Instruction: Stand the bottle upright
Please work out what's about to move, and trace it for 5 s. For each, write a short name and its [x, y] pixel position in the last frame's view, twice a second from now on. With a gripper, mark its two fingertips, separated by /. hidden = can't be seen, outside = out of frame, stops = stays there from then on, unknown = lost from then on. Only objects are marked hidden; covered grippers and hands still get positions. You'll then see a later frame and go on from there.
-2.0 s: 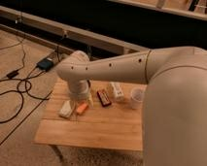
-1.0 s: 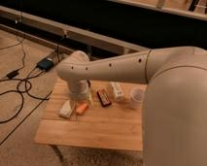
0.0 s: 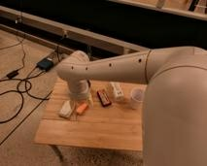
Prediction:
robot's right gripper: [72, 110]/[92, 108] [72, 110]/[92, 108] [80, 106]/[99, 104] [94, 99]/[111, 95] [101, 94]/[116, 90] [104, 93]/[118, 88] [106, 92]/[121, 89] stops

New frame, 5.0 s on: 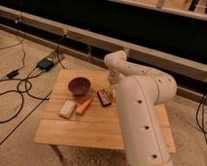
clear plastic bottle with white label: [116, 89] [116, 89] [115, 88] [113, 88] [110, 90] [109, 94] [110, 97] [110, 97] [109, 101] [110, 104] [110, 104]
robot's right gripper: [107, 93]/[121, 90] [112, 92]/[117, 91] [112, 91]/[117, 89] [110, 91]/[115, 89] [107, 96]/[113, 93] [107, 102]/[112, 99] [108, 104]/[113, 100] [106, 103]/[112, 100] [106, 108]/[111, 104] [108, 110]/[113, 106] [108, 109]/[112, 106]

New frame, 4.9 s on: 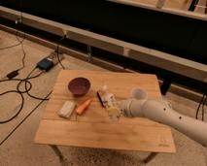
clear plastic bottle with white label: [110, 105] [111, 100] [111, 102] [114, 106] [115, 107] [116, 107] [116, 108] [116, 108] [115, 108] stops
robot's right gripper: [108, 110]/[112, 106] [109, 106]/[114, 101] [110, 111]/[114, 106] [114, 115]/[119, 111] [114, 113]/[119, 109] [114, 114]/[119, 110] [115, 114]/[120, 110] [115, 113]/[119, 109] [112, 114]/[117, 110] stops

